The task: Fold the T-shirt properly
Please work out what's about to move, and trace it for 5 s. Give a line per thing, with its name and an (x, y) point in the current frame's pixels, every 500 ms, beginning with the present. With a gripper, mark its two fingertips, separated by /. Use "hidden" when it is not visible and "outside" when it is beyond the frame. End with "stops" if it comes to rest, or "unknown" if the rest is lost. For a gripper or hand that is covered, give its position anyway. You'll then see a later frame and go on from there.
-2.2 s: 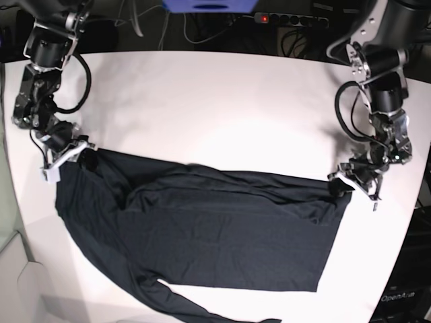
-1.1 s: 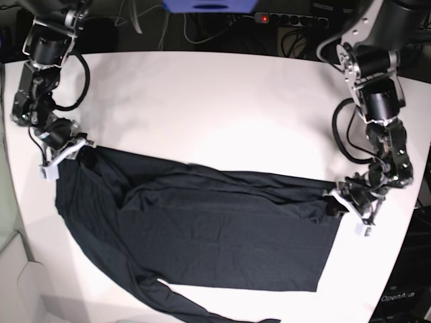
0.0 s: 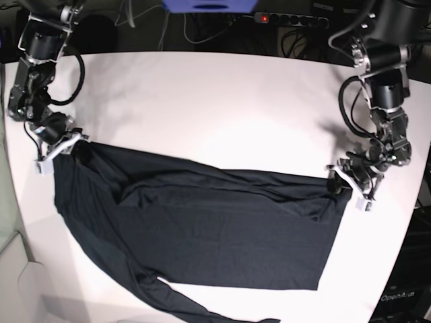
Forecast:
black long-sleeved T-shirt: (191, 226) (189, 223) (187, 218) (186, 216) (185, 214) (185, 213) (185, 214) (185, 212) (184, 204) (185, 195) (189, 182)
robot's left gripper: (335, 182)/(331, 181) (335, 178)/(330, 177) (333, 168)/(329, 167) (343, 146)/(338, 144) (364, 136)/(359, 134) (330, 201)/(325, 199) (312, 201)/(308, 200) (311, 185)/(307, 184) (314, 170)/(309, 169) (317, 152)/(312, 150) (322, 126)/(317, 123)
robot's right gripper: (91, 158)/(88, 157) (89, 150)/(86, 150) (88, 143)/(85, 142) (86, 135)/(83, 135) (86, 134)/(83, 134) (86, 134)/(83, 134) (86, 135)/(83, 134) (84, 134)/(81, 134) (73, 129)/(71, 129) (74, 123)/(72, 123) (79, 115)/(76, 115)

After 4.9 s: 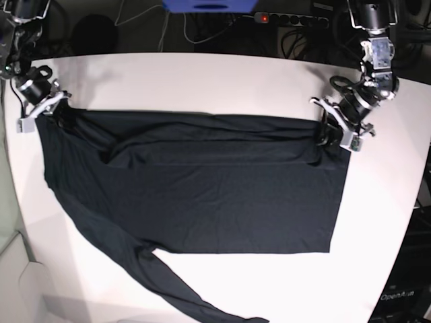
black long-sleeved T-shirt: (188, 186) (193, 169) (193, 161) (199, 151) (202, 150) (206, 149) (211, 147) (220, 143) stops
robot's left gripper: (321, 130)/(316, 128) (335, 113)/(330, 110) (343, 108)/(338, 106) (356, 92)/(351, 90) (356, 91)/(351, 89) (355, 95)/(351, 93) (363, 86)/(358, 84) (364, 97)/(358, 94) (375, 99)/(370, 97) (396, 128)/(382, 123) (401, 179)/(383, 174)
robot's right gripper: (78, 118)/(75, 118) (80, 99)/(78, 99) (80, 83)/(78, 83) (81, 81)/(79, 80) (85, 82)/(83, 82) (96, 84)/(92, 85) (81, 96)/(77, 96) (82, 111)/(79, 112) (79, 112)/(75, 113) (81, 124)/(64, 131) (72, 163)/(55, 167)

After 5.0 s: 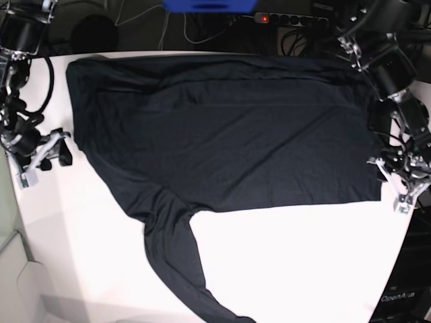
robot's left gripper: (401, 179)/(383, 174) (388, 168)/(372, 164) (386, 163)/(371, 159) (379, 160)/(365, 156) (376, 162)/(361, 159) (374, 164)/(360, 161) (377, 170)/(362, 167) (391, 185)/(375, 182) (386, 190)/(370, 187) stops
robot's right gripper: (72, 163)/(55, 167) (96, 168)/(79, 173) (112, 171)/(95, 178) (112, 172)/(94, 178) (105, 177)/(98, 178) (97, 182)/(95, 183) (92, 182)/(83, 184) (108, 190)/(95, 194) (111, 204)/(99, 207) (122, 205)/(110, 209) (132, 195)/(120, 199)

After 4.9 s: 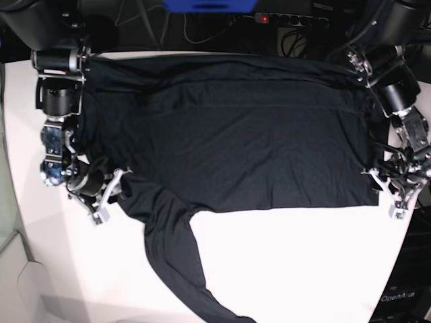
robot's left gripper: (388, 189)/(373, 186) (387, 189)/(372, 186) (387, 188)/(372, 185) (387, 187)/(372, 184) (387, 188)/(372, 185) (387, 189)/(372, 186) (387, 188)/(372, 185) (387, 188)/(372, 185) (388, 188)/(373, 185) (387, 193)/(372, 190) (382, 198)/(361, 198)
robot's right gripper: (131, 195)/(119, 200) (133, 198)/(121, 201) (134, 195)/(132, 195) (141, 193)/(140, 193) (127, 197)/(126, 198) (132, 196)/(121, 203) (129, 193)/(114, 200) (132, 190)/(117, 196) (143, 188)/(134, 191) (139, 190)/(138, 190) (139, 189)/(138, 190)

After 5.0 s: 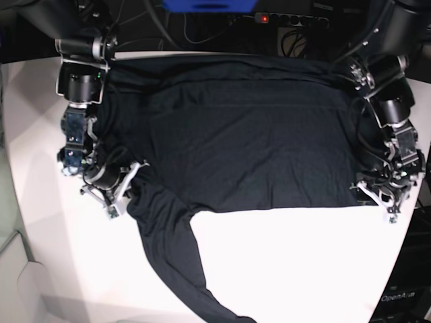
black long-sleeved T-shirt: (222, 143) (222, 143) (222, 143) (222, 143) (222, 144) (220, 142) (219, 137) (217, 131) (218, 126) stops
robot's left gripper: (382, 198)/(361, 198) (388, 200)/(367, 202) (382, 198)/(362, 201) (378, 195)/(370, 197) (376, 196)/(374, 196) (378, 195)/(376, 195) (378, 194)/(377, 194) (387, 178)/(385, 178) (390, 162)/(389, 161) (388, 156)/(386, 155) (387, 152)/(385, 152)
robot's right gripper: (139, 189)/(138, 190) (139, 189)/(137, 190) (138, 189)/(137, 190) (138, 189)/(137, 190) (138, 190)/(137, 190) (125, 189)/(124, 190) (116, 182)/(115, 183) (114, 170)/(112, 170) (92, 156)/(90, 157) (108, 150)/(106, 150) (136, 152)/(123, 159)

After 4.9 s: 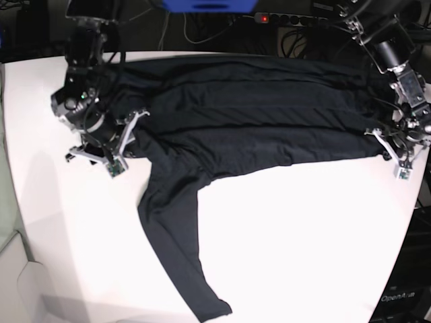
robot's left gripper: (387, 152)/(385, 152) (386, 152)/(385, 151) (384, 152)/(383, 151) (382, 152)/(380, 151) (381, 152)/(379, 151) (381, 152)/(379, 151) (381, 151)/(379, 151) (381, 151)/(379, 151) (381, 151)/(379, 151) (384, 148)/(383, 148) (384, 144)/(382, 144)
robot's right gripper: (134, 154)/(123, 161) (148, 160)/(136, 166) (157, 166)/(145, 172) (168, 163)/(156, 169) (166, 159)/(154, 165) (172, 156)/(170, 157) (155, 170)/(154, 171) (148, 156)/(147, 157) (139, 141)/(138, 142) (108, 141)/(107, 142) (111, 137)/(109, 138)

